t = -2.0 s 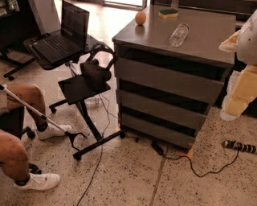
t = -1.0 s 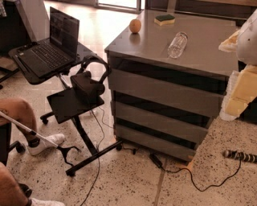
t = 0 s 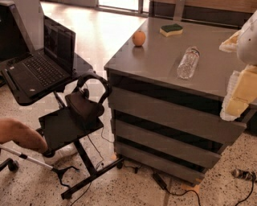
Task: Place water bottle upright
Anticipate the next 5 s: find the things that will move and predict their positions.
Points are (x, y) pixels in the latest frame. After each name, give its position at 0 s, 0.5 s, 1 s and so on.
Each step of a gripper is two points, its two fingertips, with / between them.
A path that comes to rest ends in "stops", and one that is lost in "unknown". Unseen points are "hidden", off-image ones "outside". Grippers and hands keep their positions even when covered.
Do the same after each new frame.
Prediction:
clear plastic water bottle: (188, 63) (182, 72) (152, 77) (153, 90) (154, 103) (135, 110) stops
robot gripper with yellow fingers: (227, 117)/(220, 47) (227, 117)/(220, 48) (228, 117)/(222, 48) (227, 117)/(221, 48) (226, 117)/(220, 47) (227, 117)/(220, 47) (214, 107)/(214, 43) (193, 93)/(205, 40) (169, 84)/(196, 44) (146, 74)/(187, 51) (128, 68)/(180, 58)

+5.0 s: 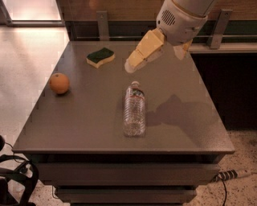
robot gripper with yellow fingers: (128, 68)/(180, 58) (125, 69)/(179, 59) (122, 69)/(178, 61) (117, 76)/(178, 68) (113, 84)/(177, 76) (110, 91)/(176, 85) (109, 95)/(173, 92) (106, 97)/(170, 96) (106, 97)/(167, 96) (105, 97)/(165, 97) (105, 99)/(164, 99)

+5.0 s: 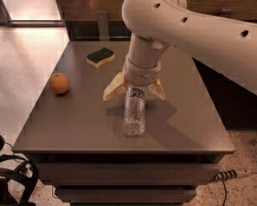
clear plastic water bottle: (135, 110) (135, 110) (135, 110) (136, 109) (137, 109) (137, 108) (144, 103) (155, 96) (166, 86) (179, 80) (192, 75)
robot gripper with yellow fingers: (105, 99)/(164, 99) (109, 102)/(160, 101) (114, 103)/(156, 102) (119, 105)/(151, 102) (125, 106)/(146, 103) (125, 105)/(146, 102) (133, 99)/(153, 98) (145, 90)/(164, 92) (157, 80)/(175, 85) (171, 74)/(187, 80) (183, 69)/(196, 74)

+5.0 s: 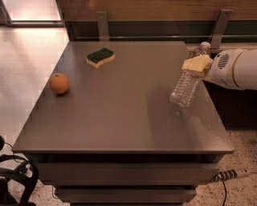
clear plastic water bottle: (192, 75) (199, 67) (203, 60) (206, 50) (208, 40) (212, 29) (217, 24) (217, 31) (212, 40) (205, 50) (200, 56)
robot gripper with yellow fingers: (183, 69)/(196, 74) (191, 61)/(202, 65) (195, 54)/(206, 57) (198, 44)/(209, 47) (201, 33)/(212, 36) (205, 22)/(216, 24) (210, 18)/(221, 18) (210, 30)/(221, 27) (205, 42)/(217, 36) (197, 55)/(211, 46) (190, 62)/(205, 51)

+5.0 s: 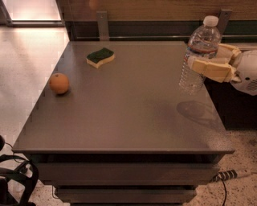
clear plastic water bottle: (200, 56) (192, 57) (183, 61) (173, 69) (163, 76) (157, 84) (154, 86) (151, 87) stops
robot gripper with yellow fingers: (190, 62)/(205, 51) (183, 63)/(197, 51) (174, 68)/(188, 55) (164, 76)/(177, 62) (155, 83)/(167, 68) (148, 91)/(160, 75) (145, 93)/(156, 77) (142, 93)/(154, 77) (142, 94)/(154, 78) stops

